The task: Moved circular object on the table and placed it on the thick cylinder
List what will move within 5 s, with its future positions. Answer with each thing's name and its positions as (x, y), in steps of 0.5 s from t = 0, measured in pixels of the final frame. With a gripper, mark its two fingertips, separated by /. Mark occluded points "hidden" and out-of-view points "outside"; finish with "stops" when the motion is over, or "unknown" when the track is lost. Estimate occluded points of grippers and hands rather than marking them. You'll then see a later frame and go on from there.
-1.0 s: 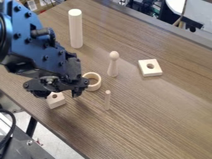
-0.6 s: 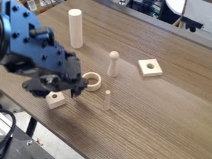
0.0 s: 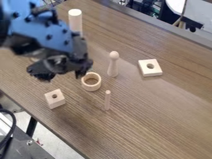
wooden ring: (91, 81) (91, 81) (91, 81) (91, 82) (89, 77) (85, 63) (81, 47) (78, 31) (75, 14) (74, 8) (74, 6)
black robot gripper: (48, 81)/(79, 78) (69, 74)/(95, 65) (79, 79)/(101, 67) (80, 84)/(101, 73) (79, 83)/(99, 72) (74, 68)/(95, 59) (71, 52)/(92, 43) (68, 36)/(88, 27) (64, 20)/(85, 10) (63, 13)/(83, 3) (63, 12)/(83, 2)

